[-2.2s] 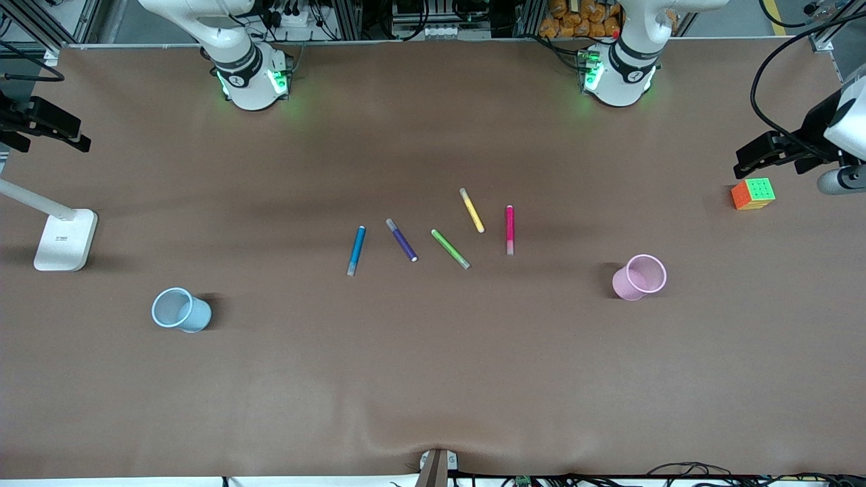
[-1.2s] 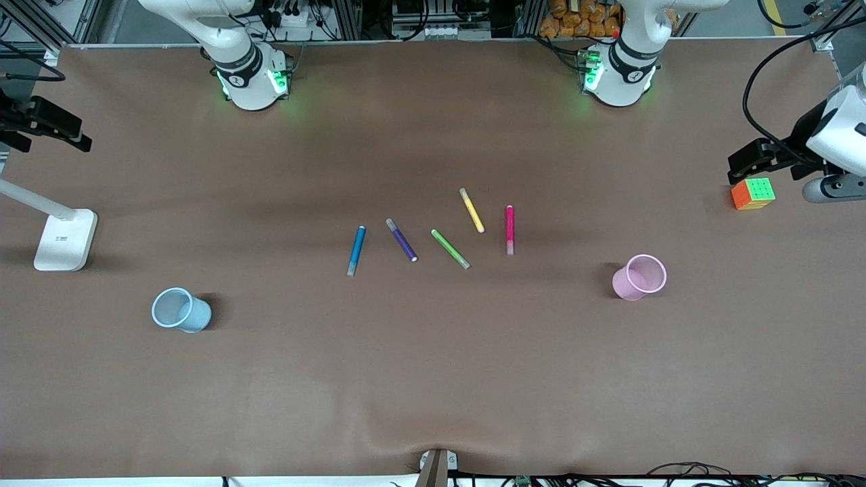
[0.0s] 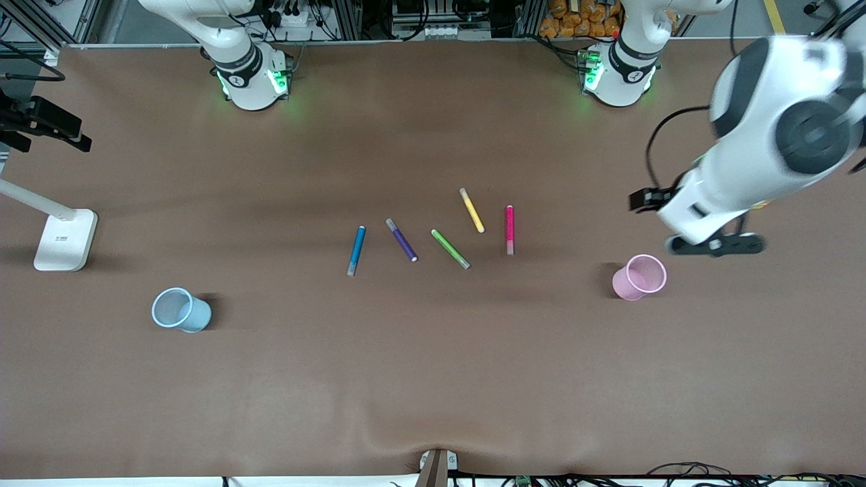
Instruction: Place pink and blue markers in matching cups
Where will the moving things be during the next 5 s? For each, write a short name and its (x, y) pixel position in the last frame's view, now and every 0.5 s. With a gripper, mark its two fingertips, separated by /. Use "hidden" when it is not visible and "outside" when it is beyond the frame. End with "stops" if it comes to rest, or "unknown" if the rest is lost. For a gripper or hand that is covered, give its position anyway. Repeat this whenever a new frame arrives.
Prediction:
pink marker: (510, 230) (510, 230) (510, 230) (510, 230) (510, 230) (510, 230) (510, 230) (510, 230) (510, 230) (521, 233) (558, 239)
robot's left gripper: (640, 211)/(692, 210) (587, 215)/(634, 213) (543, 226)/(586, 223) (524, 236)/(563, 233) (509, 235)/(540, 232) (501, 237)/(520, 235) (503, 241)/(519, 240) (503, 242)/(518, 242) (507, 242)/(514, 242) (511, 245)/(517, 244) (561, 253)/(568, 252)
robot's right gripper: (31, 147)/(88, 146) (31, 147)/(88, 146) (32, 147)/(88, 146) (46, 153)/(102, 151) (78, 160)/(135, 154) (108, 188)/(161, 180) (178, 219)/(228, 213) (261, 262)/(305, 258) (308, 276)/(346, 276) (327, 262)/(363, 264) (335, 263)/(369, 264)

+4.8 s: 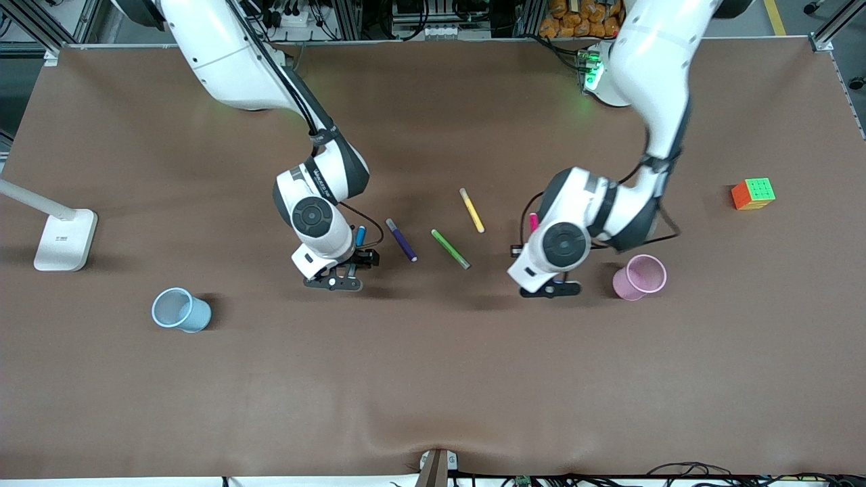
pink marker: (537, 238) (582, 240) (627, 242) (658, 243) (674, 244) (693, 246) hidden hidden hidden hidden hidden
blue marker: (356, 250) (356, 250) (356, 250) (357, 250) (344, 255) (310, 273) (268, 287) (227, 295) (186, 303) (176, 304) (176, 305)
robot's left gripper: (533, 252)/(540, 252) (603, 260)/(611, 259) (628, 257)/(637, 255) (665, 259)/(674, 257) (675, 259)/(683, 256) (699, 262)/(708, 259) (710, 259)/(718, 255) (704, 267)/(711, 261) (692, 279)/(698, 272) (674, 286)/(678, 280) (668, 289)/(671, 282)
robot's right gripper: (334, 262)/(368, 265) (335, 263)/(369, 264) (337, 262)/(371, 263) (345, 262)/(364, 262) (346, 266)/(353, 265) (303, 287)/(310, 285) (258, 303)/(265, 299) (201, 311)/(207, 304) (185, 315)/(191, 308) stops

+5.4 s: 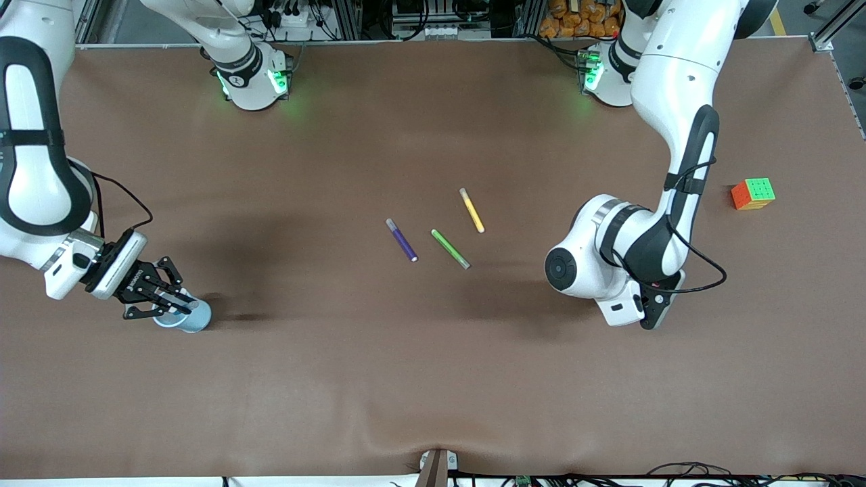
robot's left gripper: (664, 289)/(667, 281) (652, 302)/(669, 270) (635, 300)/(663, 266) (642, 290)/(684, 263) (693, 269)/(746, 251) (691, 253)/(745, 239) (699, 235)/(754, 224) (708, 232)/(763, 224) (709, 232)/(764, 224) (714, 232)/(770, 225) (731, 215)/(789, 210)
robot's right gripper: (191, 312)/(195, 305) (189, 312)/(193, 305) (181, 311)/(185, 303) (179, 310)/(183, 303) (176, 310)/(180, 303) (165, 321)/(184, 288) (162, 326)/(186, 287) (137, 316)/(167, 276) (112, 293)/(148, 254) (96, 258)/(137, 222) (68, 232)/(115, 205)

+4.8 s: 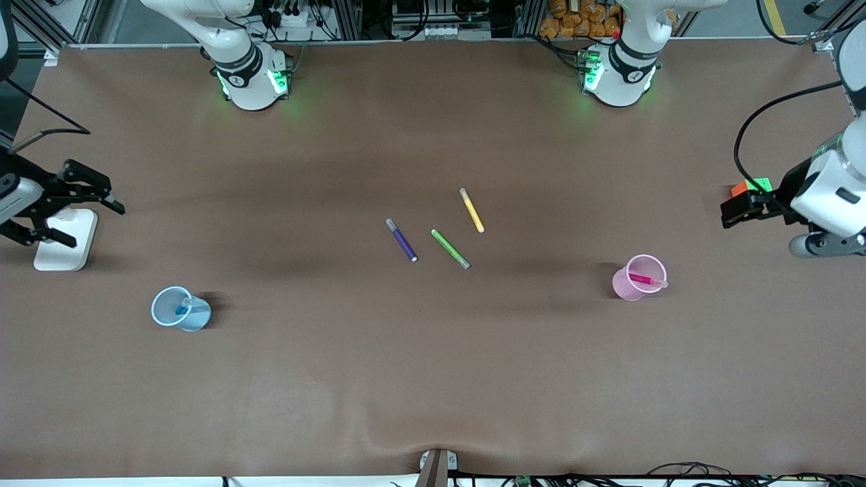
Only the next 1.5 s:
robot's left gripper: (729, 226)/(786, 221) (726, 182)/(783, 178) (724, 156)/(782, 157) (729, 157)/(787, 159)
robot's right gripper: (77, 242)/(121, 211) (52, 217)/(102, 198) (46, 184)/(98, 181) (44, 173)/(97, 173)

